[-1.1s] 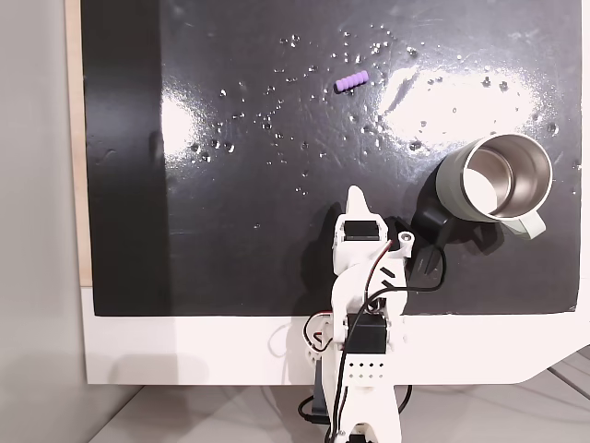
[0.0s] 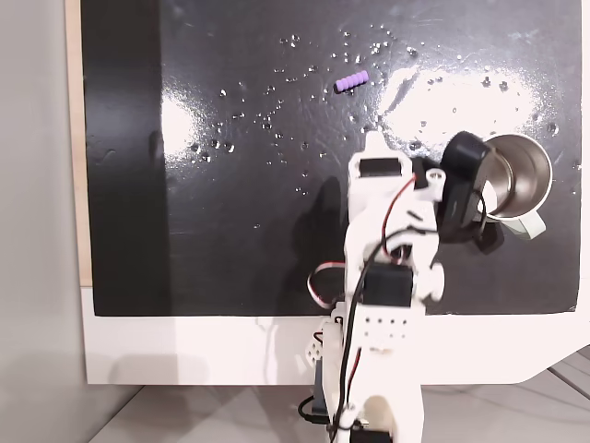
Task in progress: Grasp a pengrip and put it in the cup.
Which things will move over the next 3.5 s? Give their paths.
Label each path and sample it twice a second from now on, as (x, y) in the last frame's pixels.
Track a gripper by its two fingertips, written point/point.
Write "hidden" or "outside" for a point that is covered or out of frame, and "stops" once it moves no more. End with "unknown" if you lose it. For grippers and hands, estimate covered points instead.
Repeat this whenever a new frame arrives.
purple pen grip: (351, 81) (351, 81) (351, 81) hidden hidden hidden (541, 140) (539, 163)
gripper: (376, 140)/(376, 140) (377, 97)/(378, 80) (369, 96)/(371, 74) (356, 104)/(356, 85) (357, 94)/(357, 94) (386, 66)/(386, 65) (554, 134)/(554, 133) (544, 163)/(545, 162)

